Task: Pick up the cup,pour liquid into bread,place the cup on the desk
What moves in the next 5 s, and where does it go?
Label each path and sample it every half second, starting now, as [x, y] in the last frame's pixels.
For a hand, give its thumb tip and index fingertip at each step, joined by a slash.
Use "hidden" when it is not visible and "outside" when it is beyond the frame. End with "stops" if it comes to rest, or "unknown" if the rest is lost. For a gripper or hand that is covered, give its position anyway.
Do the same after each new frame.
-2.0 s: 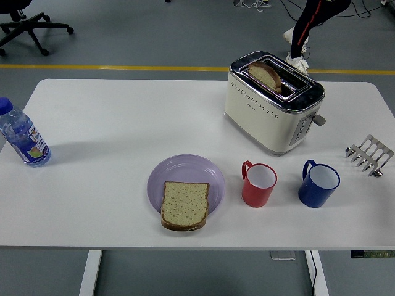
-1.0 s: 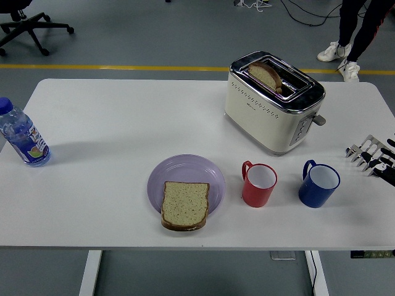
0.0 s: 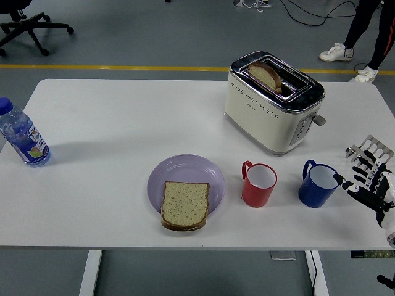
five-fingered robot hand: [335, 176]/[365, 152] [326, 183]/[355, 158] [320, 187]/[348, 162] [315, 190]/[344, 165] [311, 191]/[339, 165] [306, 188]/[334, 163] [302, 187]/[330, 163] [301, 185]/[329, 162] [301, 184]/[329, 163] [302, 183]/[329, 165] [307, 179]/[332, 166]

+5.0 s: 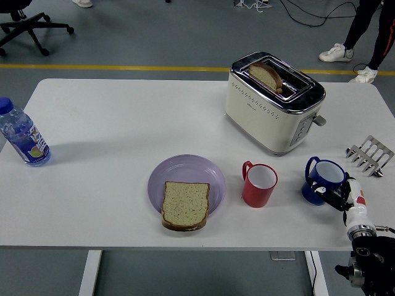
blue mug: [323, 181] [327, 179] [336, 162] [335, 139] [317, 129] [281, 126] [260, 120] [232, 125] [220, 131] [218, 136] [216, 135]
five-fingered robot hand: [307, 179]/[332, 166] [311, 175]/[336, 166] [320, 159]/[347, 151] [314, 139]/[345, 125] [295, 131]/[325, 113] [262, 129]/[291, 109] [242, 125]/[268, 105] [214, 133]/[237, 105] [205, 147]/[221, 111] [207, 155]/[213, 118] [210, 154]/[206, 117]

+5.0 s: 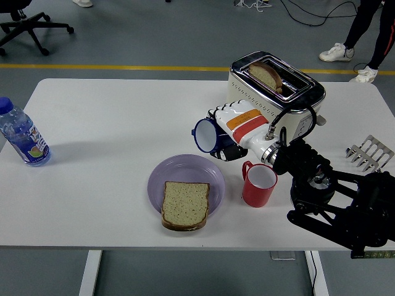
blue mug: [216, 135] [207, 128] [210, 115] [212, 115] [226, 111] [263, 99] [323, 91] [382, 103] [383, 125] [365, 146] [350, 160]
five-fingered robot hand: [210, 154]/[206, 117] [204, 145]/[193, 110] [208, 133]/[195, 96] [207, 133]/[199, 96] [215, 127]/[220, 91] [246, 108]/[266, 77] [302, 92]/[332, 72] [366, 97]/[387, 88] [367, 121]/[394, 112] [345, 144]/[379, 133] [330, 159]/[362, 148]

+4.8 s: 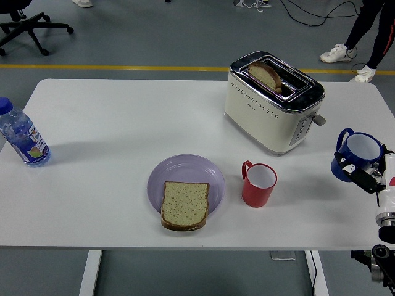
blue mug: [356, 155] [341, 167] [333, 177] [328, 180] [323, 183] [319, 186] [319, 186] [318, 186] [319, 187] stops
five-fingered robot hand: [335, 154]/[368, 143] [322, 166]/[352, 155] [314, 176]/[343, 164] [309, 180]/[338, 166] [305, 183]/[332, 169] [301, 186]/[328, 170] [301, 187]/[328, 170] [300, 188]/[327, 170] [300, 190]/[329, 171] [302, 189]/[332, 165] [304, 184]/[336, 154]

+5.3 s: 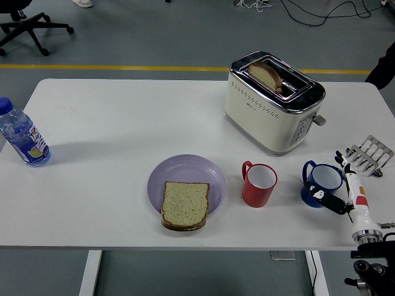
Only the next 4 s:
five-fingered robot hand: [305, 183]/[337, 152] [318, 161]/[352, 132] [361, 144]/[384, 122] [375, 152]/[371, 146] [373, 156]/[368, 150] [375, 157]/[371, 151] [375, 159]/[372, 153] [374, 162]/[371, 157] [372, 164]/[369, 158]

